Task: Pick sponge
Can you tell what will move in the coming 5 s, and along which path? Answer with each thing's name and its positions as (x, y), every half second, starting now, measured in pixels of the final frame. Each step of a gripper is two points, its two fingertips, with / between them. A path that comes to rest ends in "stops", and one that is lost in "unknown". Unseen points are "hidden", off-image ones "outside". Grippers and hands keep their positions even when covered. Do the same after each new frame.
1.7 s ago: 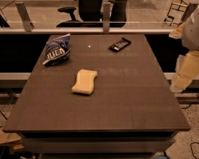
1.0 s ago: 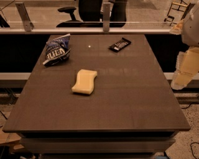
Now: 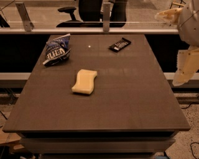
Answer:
robot gripper: (155, 17)/(175, 85) (135, 23)/(169, 82) (114, 29)/(162, 79) (101, 33)/(158, 77) (99, 33)/(157, 75) (95, 36)/(152, 74) (90, 44)/(145, 77) (85, 52)/(136, 82) (77, 60)/(127, 86) (70, 66)/(120, 88) (64, 69)/(113, 86)

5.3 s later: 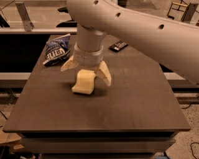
yellow sponge: (85, 82) (85, 82) (85, 82) (85, 82) (86, 82) (90, 83) (93, 80) (100, 75) (105, 70) (108, 65) (110, 60)
robot gripper: (61, 70)/(109, 85) (60, 72)/(107, 88) (61, 75)/(105, 92) (67, 80)/(105, 93) (73, 85)/(104, 92) (79, 85)/(102, 91) (82, 81)/(102, 88) (89, 75)/(109, 84) (93, 69)/(114, 79) (95, 63)/(116, 74) (98, 57)/(119, 70)

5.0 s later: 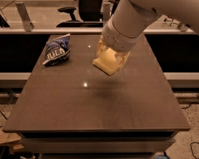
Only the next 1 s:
yellow sponge: (110, 60) (111, 56) (112, 54)
robot gripper: (98, 57)/(119, 70) (98, 53)/(120, 67) (99, 50)/(121, 65)

